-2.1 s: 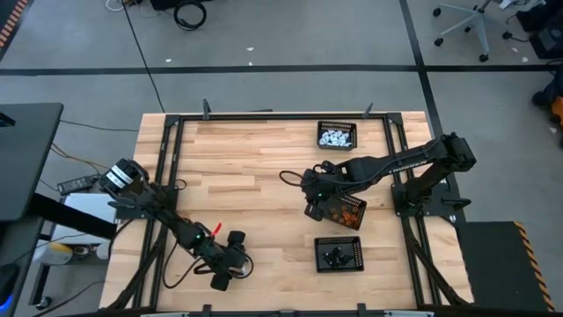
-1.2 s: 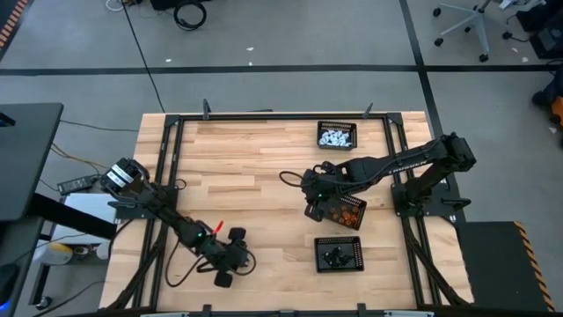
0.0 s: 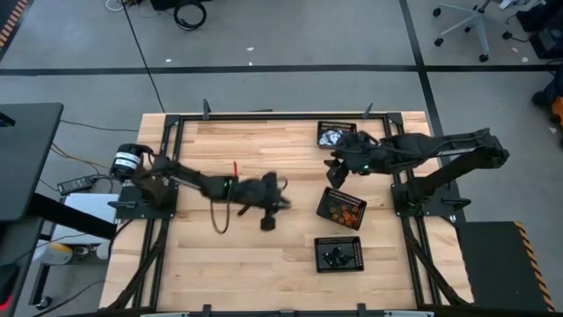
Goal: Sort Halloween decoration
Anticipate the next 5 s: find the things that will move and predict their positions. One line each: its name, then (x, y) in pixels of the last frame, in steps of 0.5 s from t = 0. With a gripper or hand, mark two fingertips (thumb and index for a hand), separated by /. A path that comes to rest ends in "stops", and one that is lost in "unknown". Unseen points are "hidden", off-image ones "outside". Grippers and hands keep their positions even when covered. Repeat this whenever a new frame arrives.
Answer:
robot's left gripper: (290, 206)/(290, 209) (319, 157)/(320, 161) (337, 133)/(338, 136) (333, 134)/(335, 137) (334, 125)/(338, 132) (319, 134)/(320, 140) (277, 149)/(279, 154) (242, 156)/(244, 159) (226, 162)/(227, 165) (224, 166)/(225, 169) (223, 167)/(225, 169)
robot's right gripper: (323, 163)/(330, 156) (331, 141)/(337, 136) (333, 140)/(339, 134) (334, 139)/(340, 133) (344, 132)/(349, 126) (355, 140)/(358, 136) (368, 143)/(369, 141) (363, 152)/(364, 151) (356, 156)/(356, 155) (361, 148)/(361, 147) (362, 145)/(363, 144)

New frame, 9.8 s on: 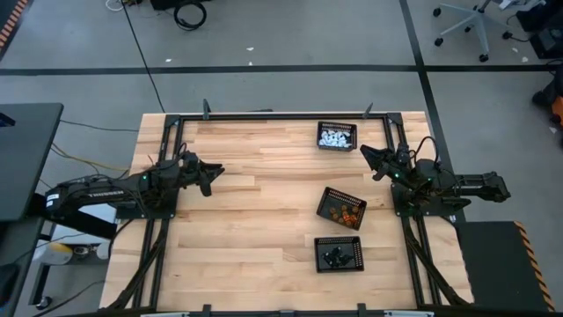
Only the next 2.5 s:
human hand: outside outside outside (0, 293)/(7, 289) (0, 279)/(14, 273) (0, 277)/(12, 271)

